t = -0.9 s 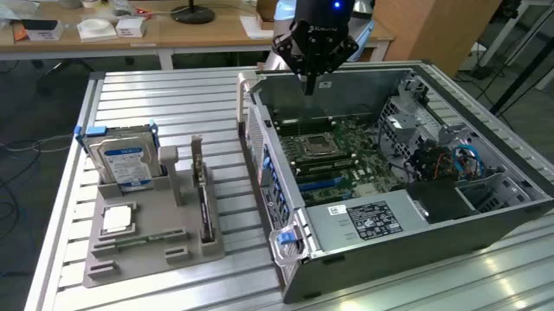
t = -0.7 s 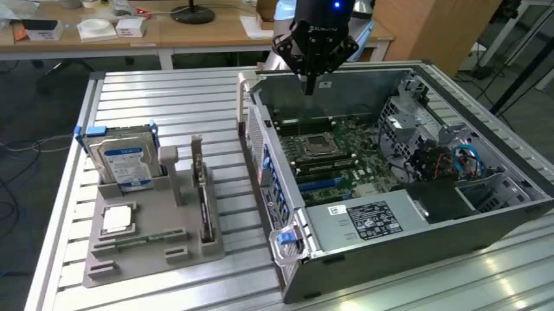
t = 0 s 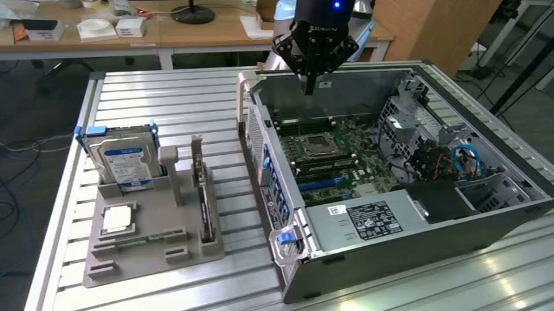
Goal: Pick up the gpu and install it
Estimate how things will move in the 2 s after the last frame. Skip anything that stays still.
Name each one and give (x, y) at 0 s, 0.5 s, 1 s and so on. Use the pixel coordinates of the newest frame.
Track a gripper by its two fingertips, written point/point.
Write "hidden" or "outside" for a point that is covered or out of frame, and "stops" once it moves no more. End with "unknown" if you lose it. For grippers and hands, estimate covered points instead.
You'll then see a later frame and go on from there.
gripper: (302, 105)/(302, 105) (302, 105)/(302, 105) (298, 106)/(297, 106) (292, 106)/(292, 106) (286, 107)/(286, 107)

